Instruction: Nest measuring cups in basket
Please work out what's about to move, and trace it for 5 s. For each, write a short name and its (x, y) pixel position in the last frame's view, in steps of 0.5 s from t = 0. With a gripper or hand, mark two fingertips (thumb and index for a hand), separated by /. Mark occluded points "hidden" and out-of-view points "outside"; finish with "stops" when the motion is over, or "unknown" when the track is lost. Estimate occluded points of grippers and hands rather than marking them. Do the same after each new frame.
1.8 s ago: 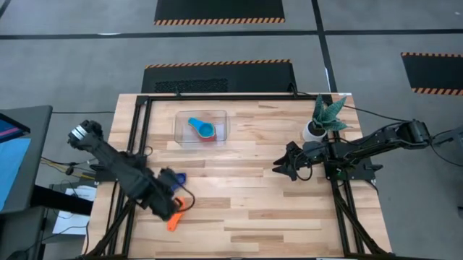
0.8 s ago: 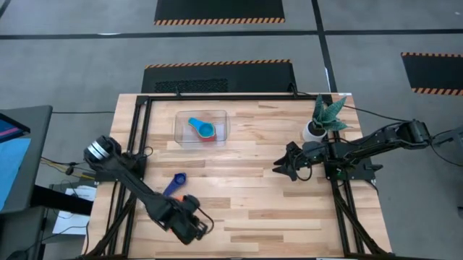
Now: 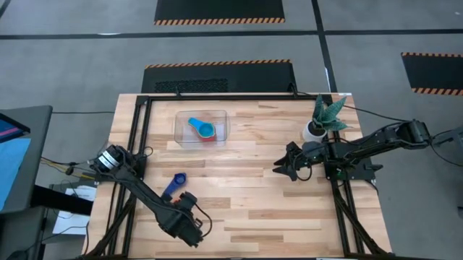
orange measuring cup: (176, 214) (176, 214) (176, 214) (184, 200) (200, 130) (200, 120) (195, 124) (194, 126) (197, 128) (199, 129) hidden
robot's left gripper: (181, 210)/(184, 213) (184, 210)/(187, 212) (184, 210)/(186, 212) (195, 204)/(196, 204) (205, 133)/(205, 133) (203, 123)/(203, 123) (200, 128)/(200, 128) (201, 132)/(201, 132) (202, 134)/(202, 134) (203, 133)/(202, 134) (201, 130)/(200, 131)

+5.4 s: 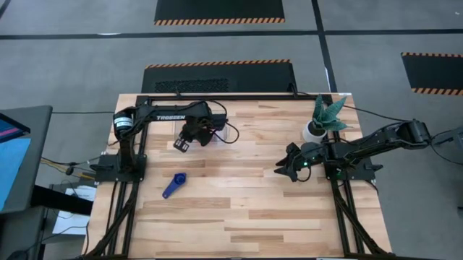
human hand: outside outside outside outside outside outside outside (415, 183)/(410, 173) (384, 138)/(383, 136) (352, 92)/(356, 100) (407, 31)/(411, 35)
robot's left gripper: (186, 136)/(185, 137) (188, 131)/(188, 131) (187, 125)/(187, 125) (195, 133)/(195, 133) (185, 170)/(185, 170) (173, 182)/(176, 188) (180, 179)/(182, 187) (183, 179)/(184, 187) (180, 180)/(182, 187) (183, 183)/(184, 187) (202, 190)/(202, 190)

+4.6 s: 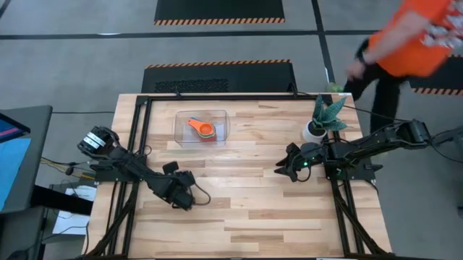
human hand: (347, 73)/(350, 80) (407, 31)/(411, 35) outside outside outside outside outside outside outside outside outside
robot's left gripper: (184, 182)/(185, 183) (206, 184)/(206, 184) (205, 129)/(205, 129) (204, 134)/(204, 134) (205, 133)/(205, 133) (206, 131)/(204, 133) (205, 127)/(202, 130) (199, 135)/(197, 141) (190, 131)/(189, 135) (193, 121)/(192, 124) (190, 130)/(189, 134)

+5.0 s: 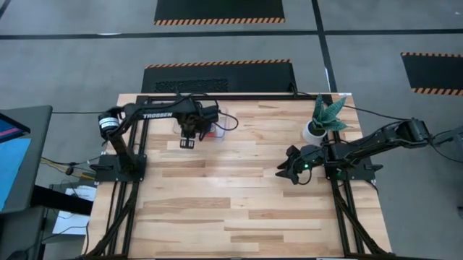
robot's left gripper: (190, 130)/(189, 134) (189, 125)/(188, 129) (193, 125)/(193, 128) (193, 124)/(192, 127) (181, 124)/(181, 127) (193, 138)/(194, 141) (169, 152)/(170, 155) (189, 162)/(188, 165) (182, 155)/(181, 158) (175, 155)/(174, 158) (176, 153)/(175, 156)
robot's right gripper: (275, 175)/(276, 168) (275, 175)/(277, 168) (275, 175)/(277, 168) (275, 175)/(277, 168) (275, 175)/(277, 168) (281, 183)/(274, 178) (298, 202)/(286, 192) (322, 187)/(309, 175) (322, 186)/(310, 174) (319, 192)/(309, 180) (308, 182)/(300, 170)

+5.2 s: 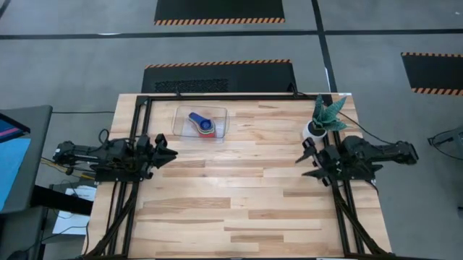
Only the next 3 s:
robot's right gripper: (302, 175)/(295, 162) (293, 162)/(290, 150) (290, 157)/(288, 146) stops

